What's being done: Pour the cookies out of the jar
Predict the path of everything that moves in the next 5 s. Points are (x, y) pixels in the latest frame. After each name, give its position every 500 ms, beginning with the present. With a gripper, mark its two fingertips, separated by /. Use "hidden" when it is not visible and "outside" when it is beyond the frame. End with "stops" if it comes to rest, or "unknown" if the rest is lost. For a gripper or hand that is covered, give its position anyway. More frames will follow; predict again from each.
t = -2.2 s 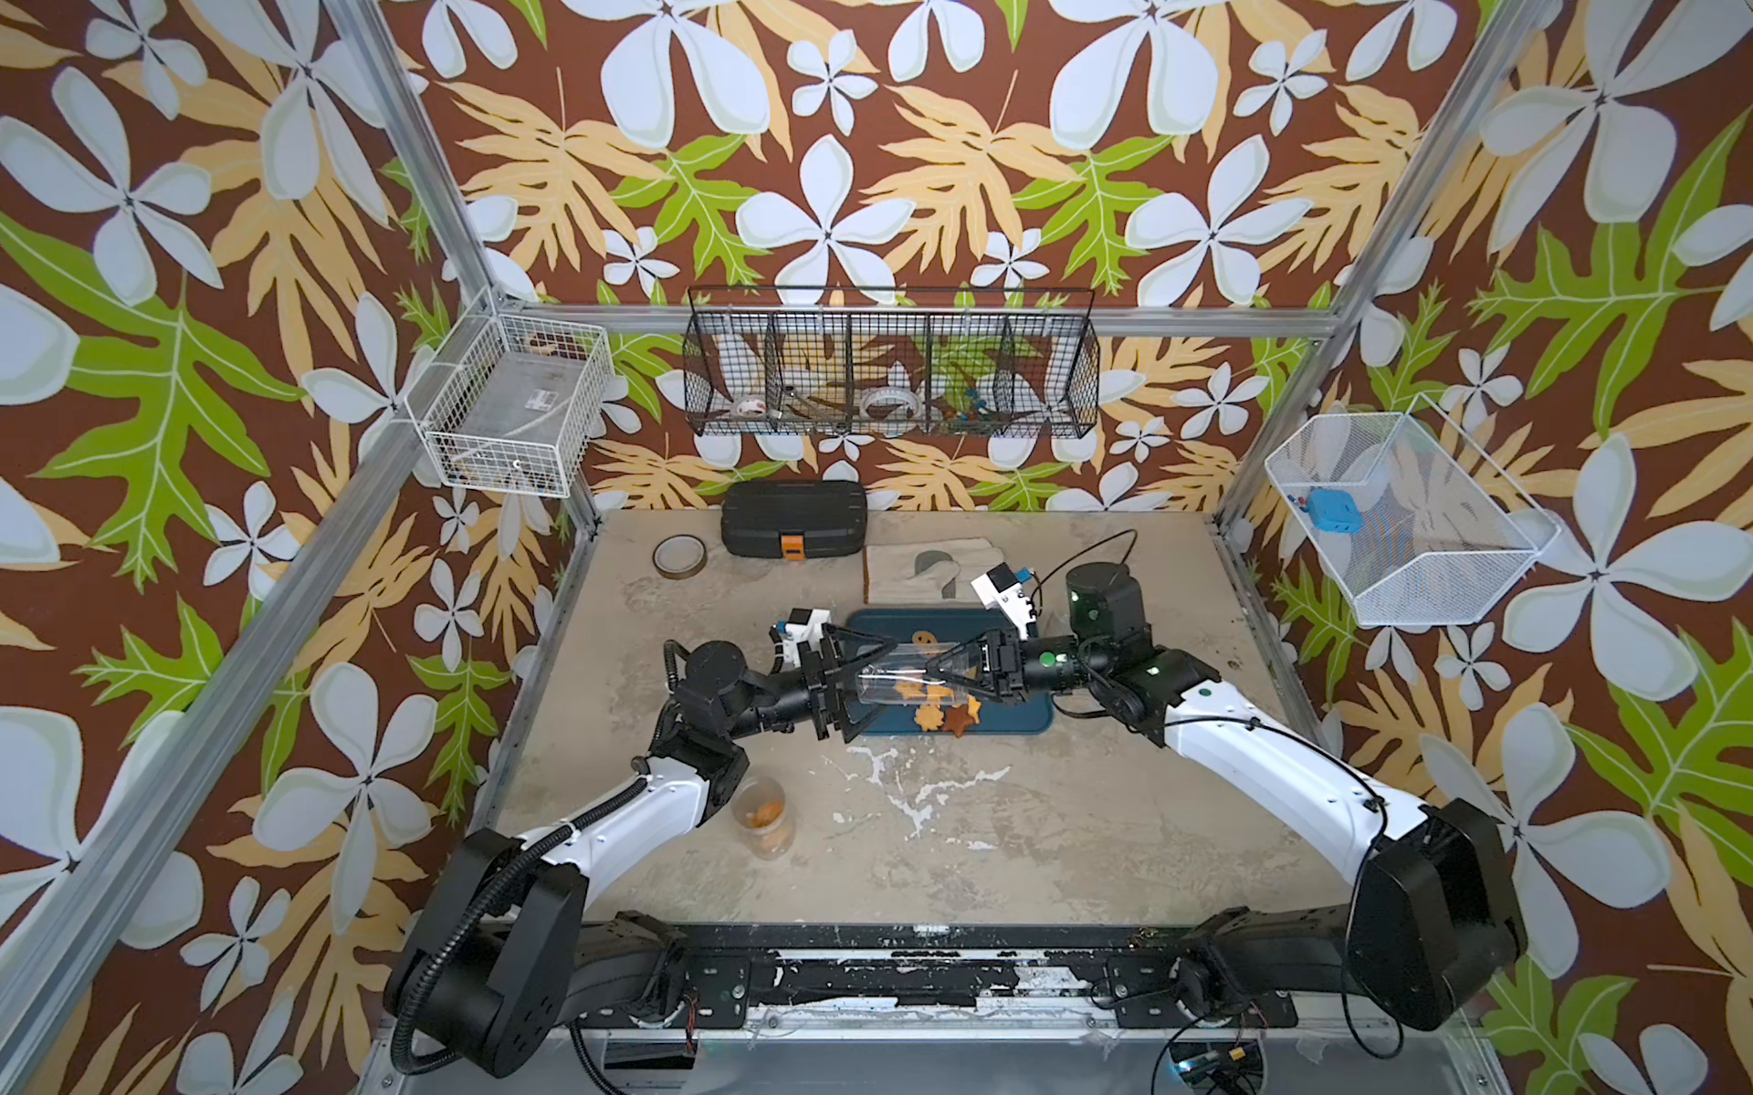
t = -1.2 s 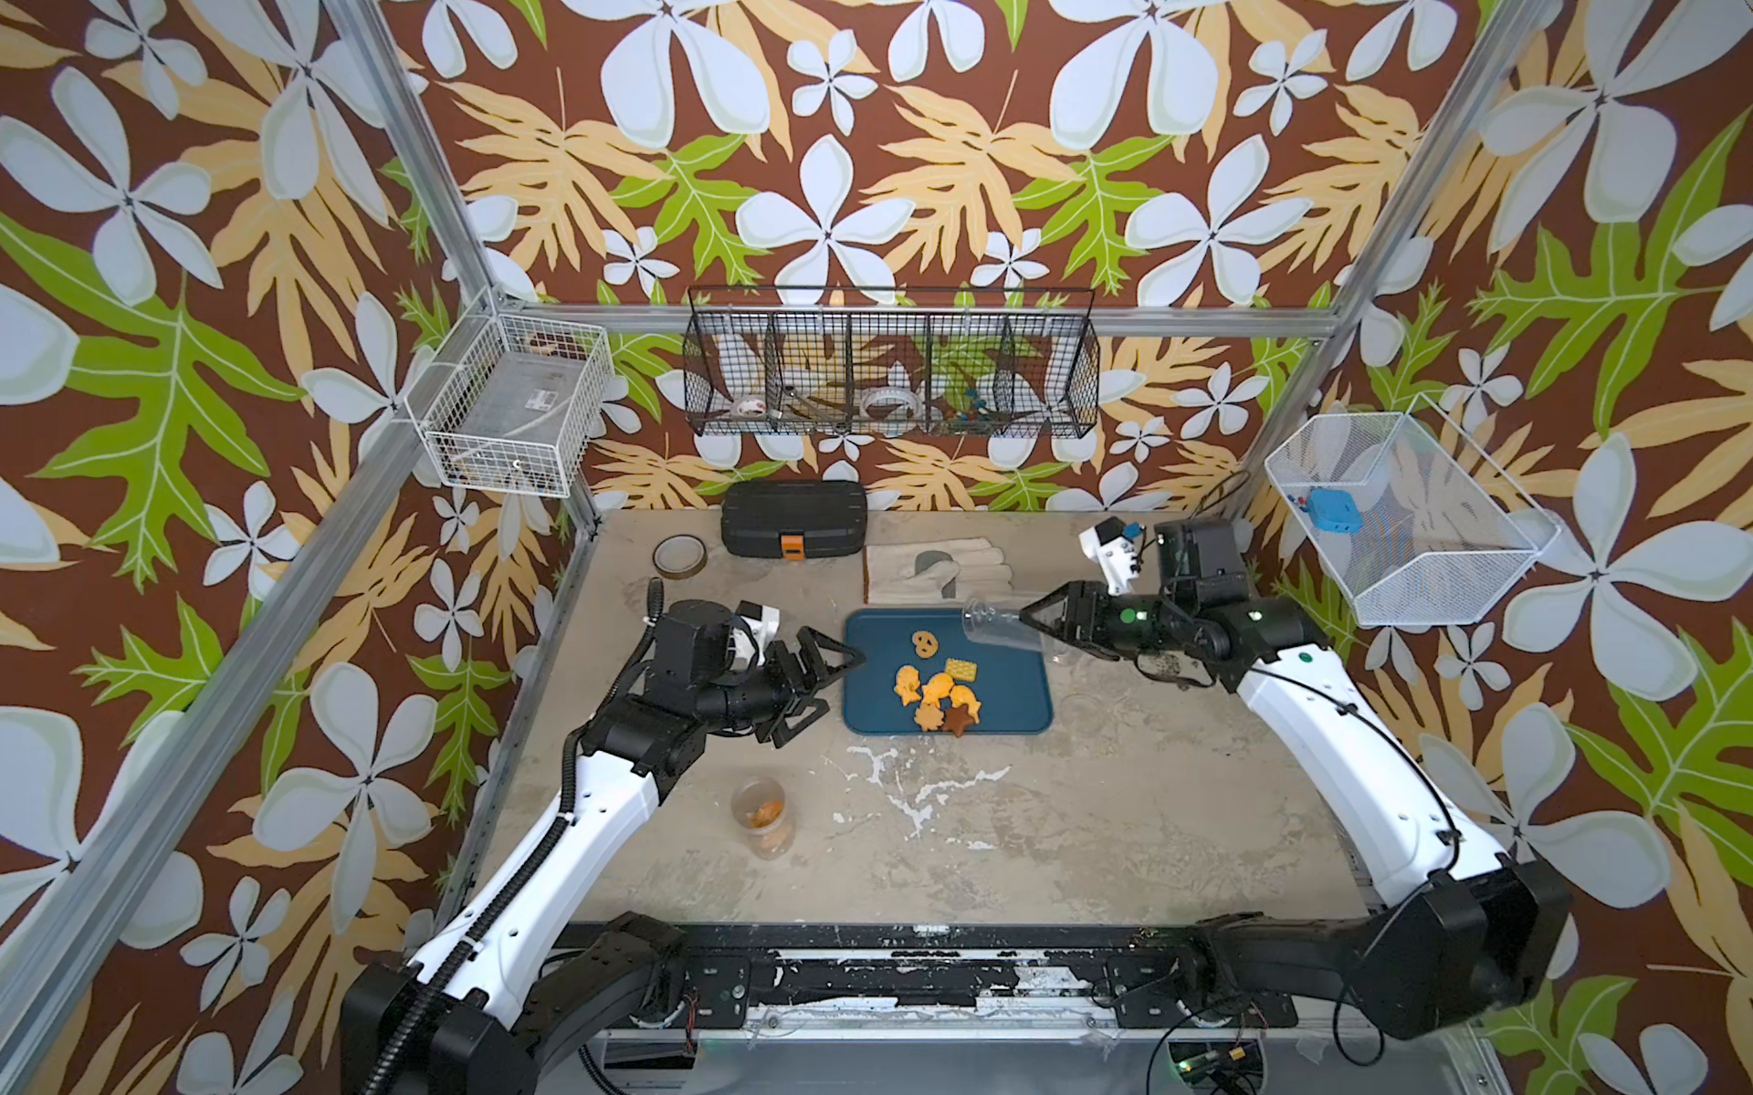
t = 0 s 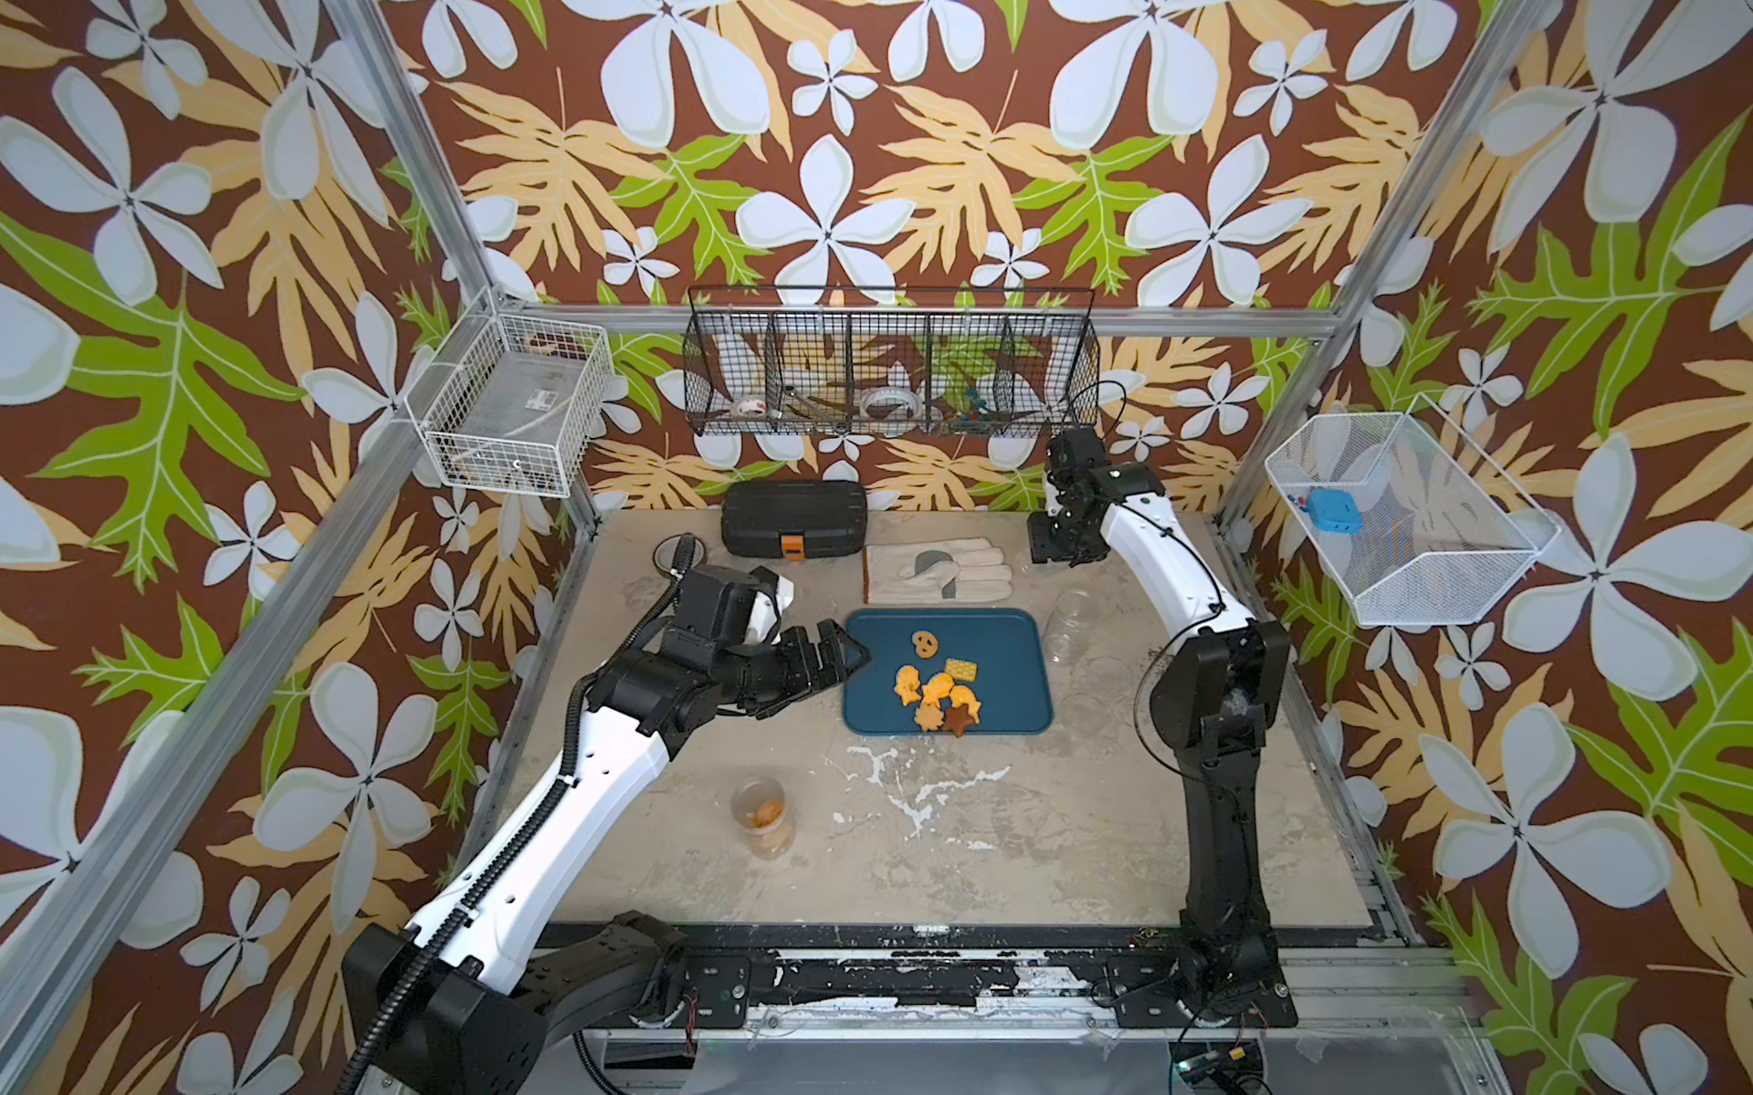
robot's left gripper: (814, 685)/(871, 657) (814, 677)/(871, 652) (813, 672)/(871, 648) (813, 669)/(872, 645) (813, 668)/(872, 644) (814, 667)/(873, 643) (806, 683)/(866, 657) (719, 683)/(779, 641) (651, 731)/(713, 674) (638, 746)/(704, 690) (638, 743)/(708, 693)
robot's right gripper: (1036, 552)/(1070, 549) (1030, 569)/(1063, 564) (1022, 571)/(1064, 566) (1016, 566)/(1065, 560) (1010, 556)/(1070, 549) (1011, 544)/(1071, 539) (1014, 509)/(1076, 511) (860, 703)/(905, 667) (761, 845)/(791, 775) (741, 837)/(776, 768) (744, 824)/(776, 770)

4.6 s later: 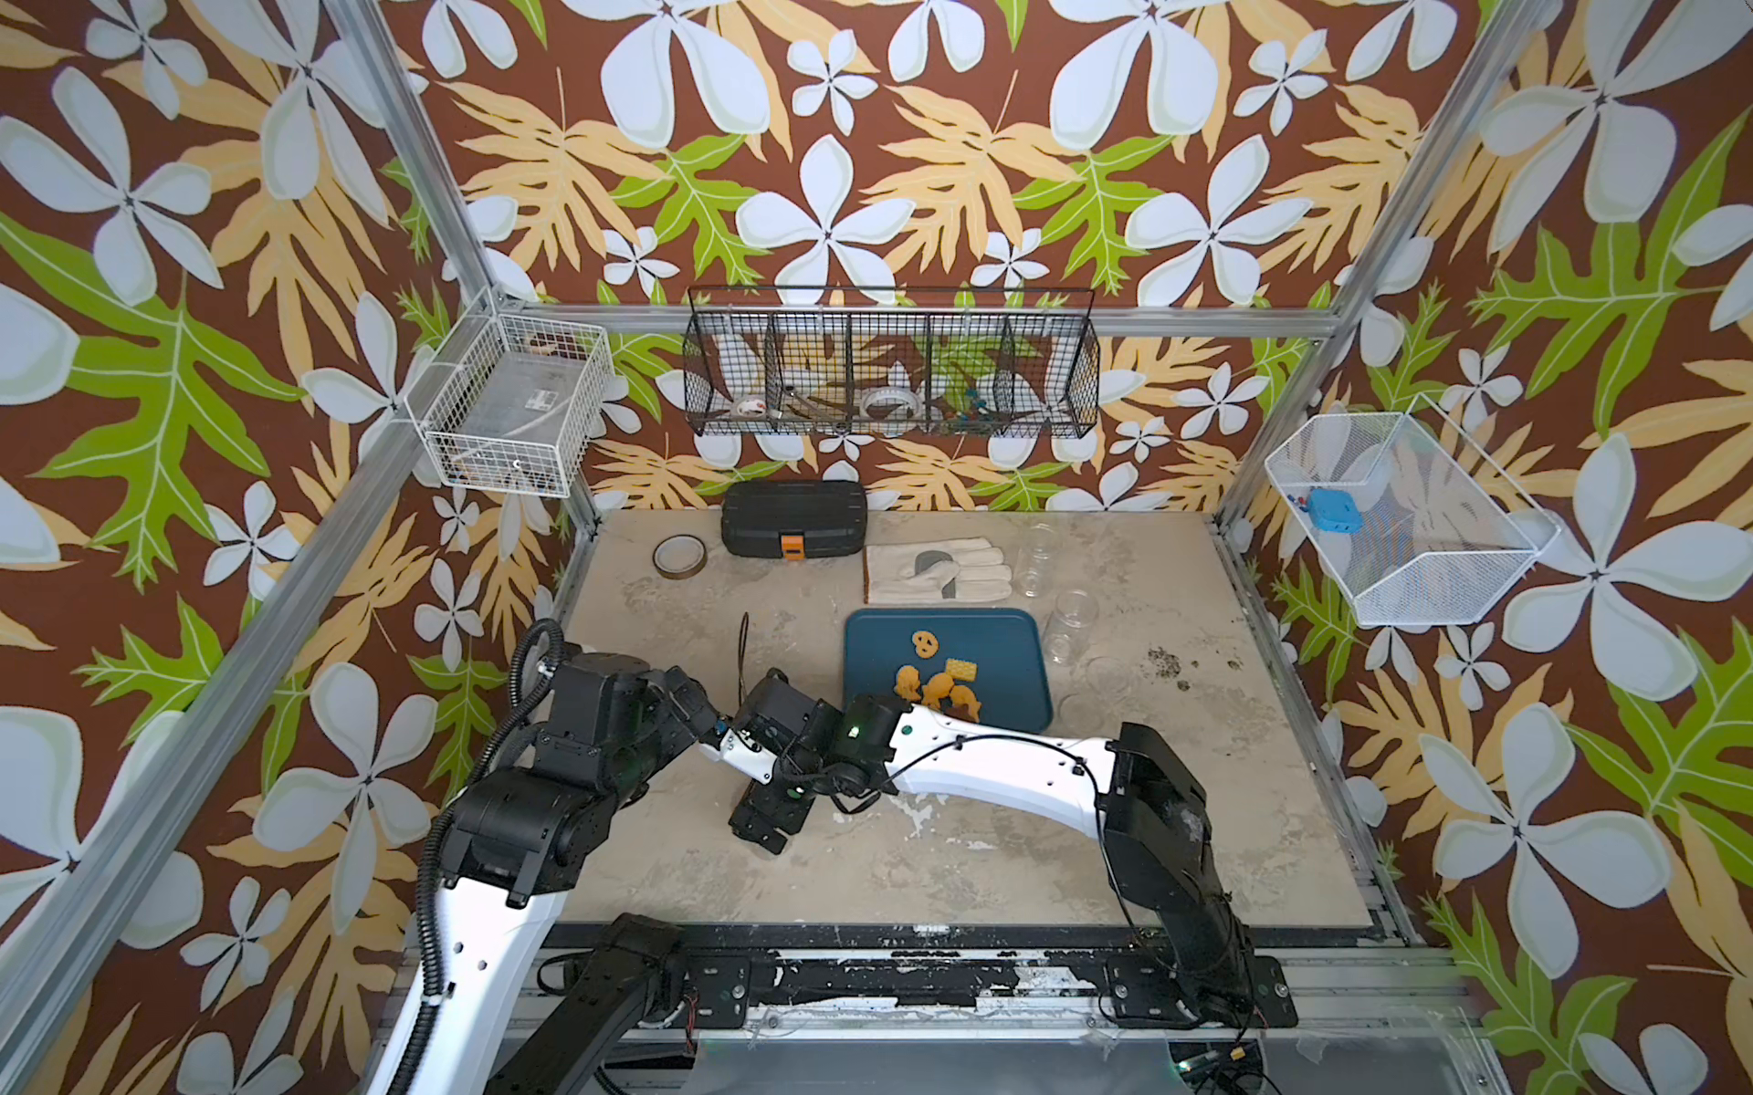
clear jar with cookies: hidden hidden hidden (898, 717) (948, 693) (909, 643) stops
robot's left gripper: (637, 745)/(704, 690) (641, 742)/(712, 693) (650, 729)/(721, 685) (712, 708)/(775, 670) (829, 733)/(852, 691) (866, 674)/(863, 635) (887, 658)/(887, 616) (891, 662)/(891, 623) (891, 660)/(889, 626) stops
robot's right gripper: (738, 834)/(773, 768) (750, 823)/(780, 772) (756, 811)/(783, 769) (859, 735)/(894, 709) (962, 667)/(991, 676) (941, 611)/(954, 629) (927, 609)/(936, 627) (926, 614)/(934, 633) (925, 619)/(933, 637) (945, 611)/(961, 638) (944, 609)/(956, 634)

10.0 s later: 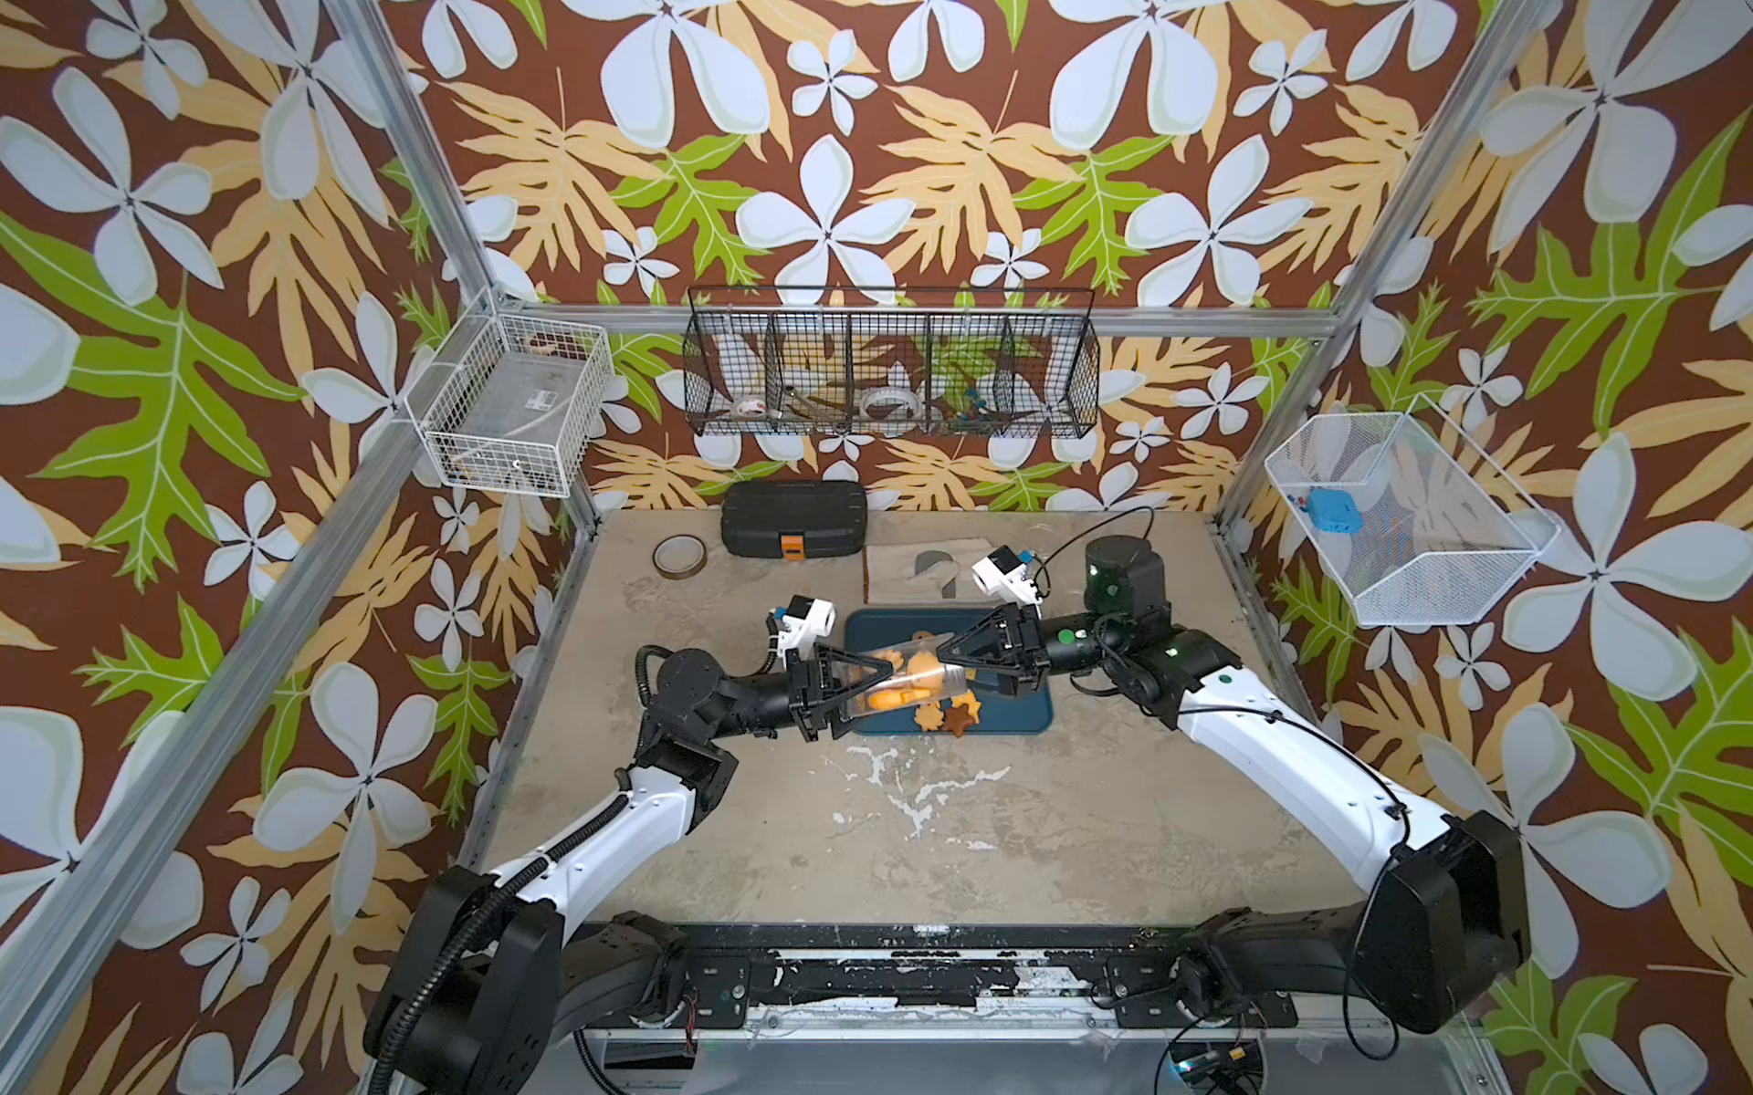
clear jar with cookies: (907, 676) (907, 673) (910, 679) (911, 680) (908, 677) (907, 674) (899, 671) (893, 668) (890, 645) (884, 645) (880, 656)
robot's left gripper: (893, 693)/(889, 669) (893, 689)/(889, 663) (886, 700)/(880, 665) (887, 697)/(881, 656) (884, 693)/(876, 654) (887, 689)/(878, 650) (890, 685)/(882, 635) (892, 676)/(887, 635) (888, 652)/(882, 615) (878, 652)/(875, 620) (876, 662)/(871, 630)
robot's right gripper: (938, 655)/(941, 676) (941, 656)/(943, 671) (951, 664)/(951, 666) (962, 676)/(962, 657) (942, 703)/(951, 656) (944, 711)/(954, 654) (936, 706)/(946, 649) (927, 700)/(936, 644) (975, 603)/(1015, 563) (932, 624)/(943, 651) (921, 640)/(929, 664)

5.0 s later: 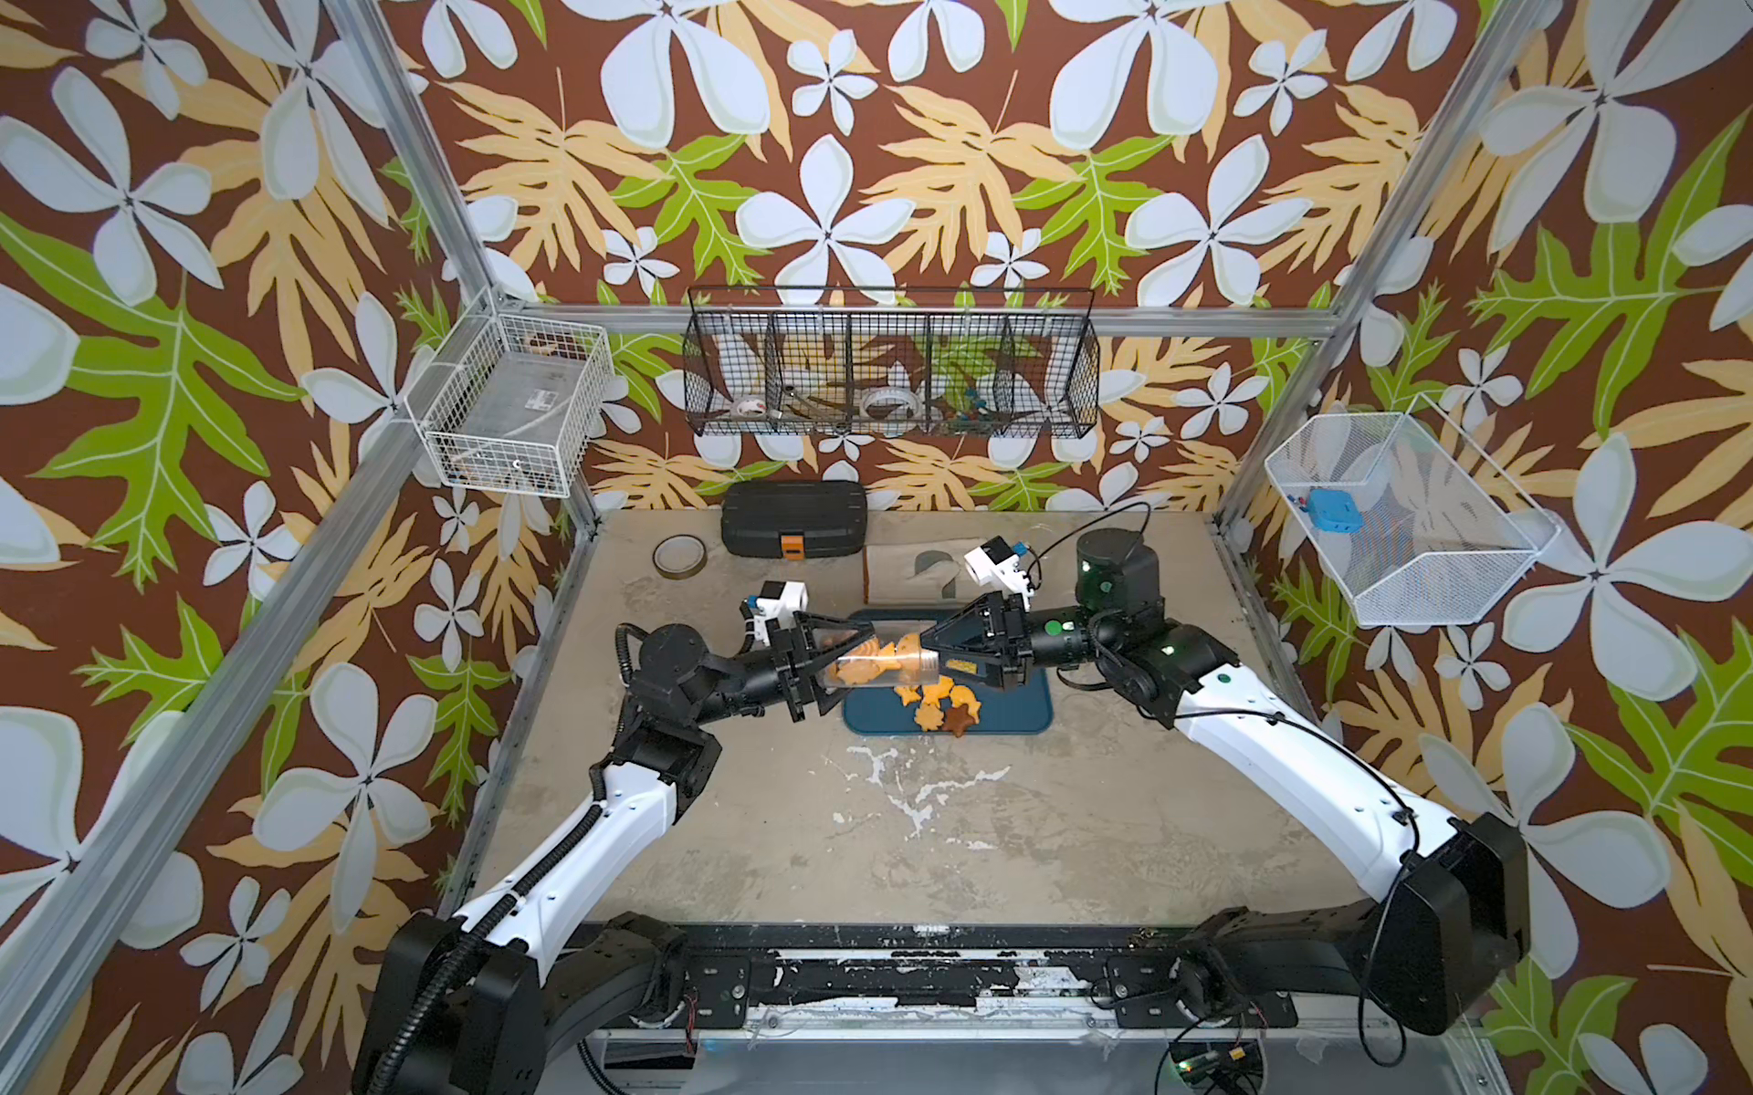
robot's right gripper: (921, 641)/(929, 665) (919, 639)/(924, 661) (920, 639)/(923, 653) (927, 649)/(931, 642) (923, 678)/(930, 631) (924, 678)/(929, 629) (935, 683)/(934, 635) (973, 693)/(1016, 601) (992, 596)/(1014, 621) (942, 631)/(955, 664) (928, 640)/(936, 668)

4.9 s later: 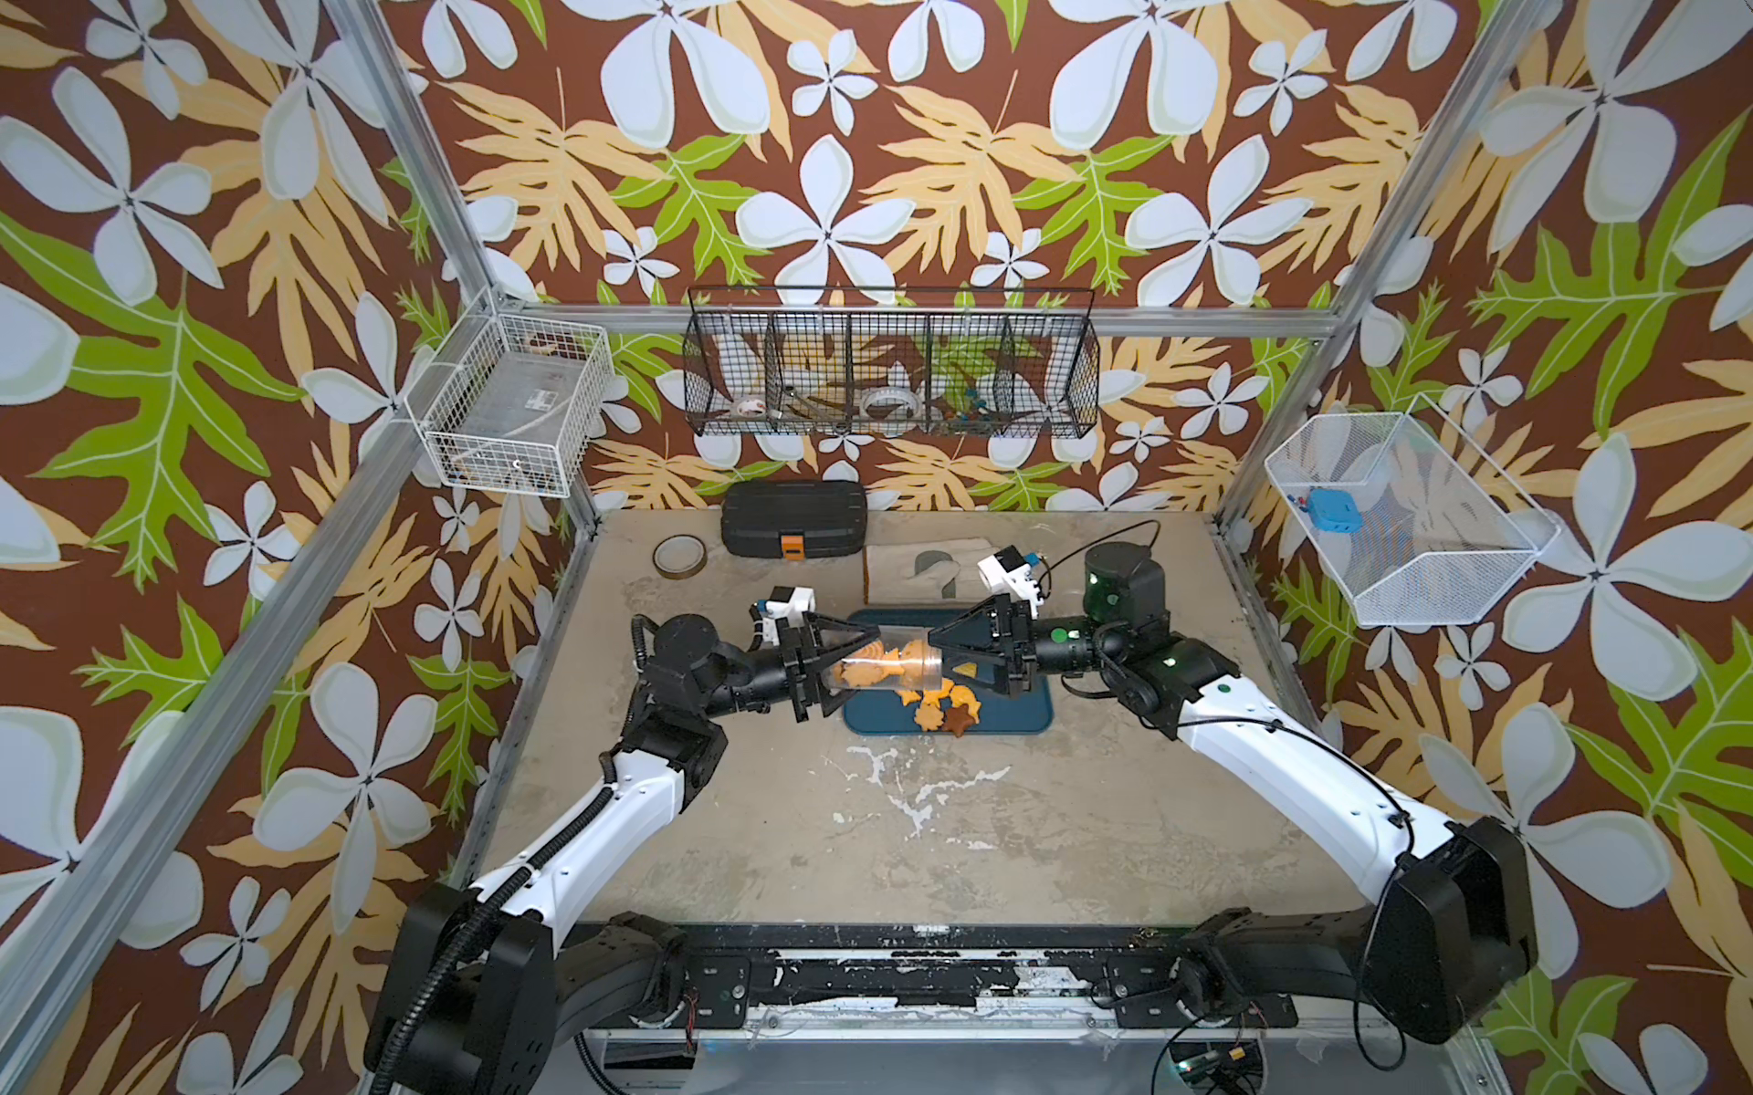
robot's right gripper: (929, 639)/(939, 670) (928, 645)/(934, 672) (928, 653)/(932, 673) (937, 654)/(943, 650) (940, 670)/(948, 631) (949, 659)/(958, 626) (959, 603)/(986, 572) (916, 652)/(928, 655) (923, 653)/(931, 656) (927, 657)/(932, 659) (950, 683)/(957, 645)

